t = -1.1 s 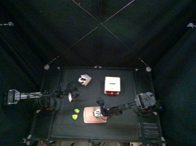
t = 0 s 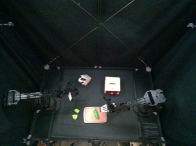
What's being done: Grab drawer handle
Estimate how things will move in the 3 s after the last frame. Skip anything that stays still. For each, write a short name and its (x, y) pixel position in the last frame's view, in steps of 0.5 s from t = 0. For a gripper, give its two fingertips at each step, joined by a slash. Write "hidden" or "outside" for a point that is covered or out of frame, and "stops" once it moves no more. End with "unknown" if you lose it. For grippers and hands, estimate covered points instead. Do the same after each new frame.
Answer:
robot's left gripper: (80, 90)/(81, 95) (82, 88)/(83, 93) (90, 82)/(92, 86) (103, 78)/(104, 82) (107, 77)/(109, 81) (108, 79)/(110, 83) (108, 80)/(110, 83)
robot's right gripper: (99, 109)/(104, 107) (105, 103)/(110, 101) (110, 98)/(115, 97) (110, 97)/(115, 95) (110, 96)/(115, 95) stops

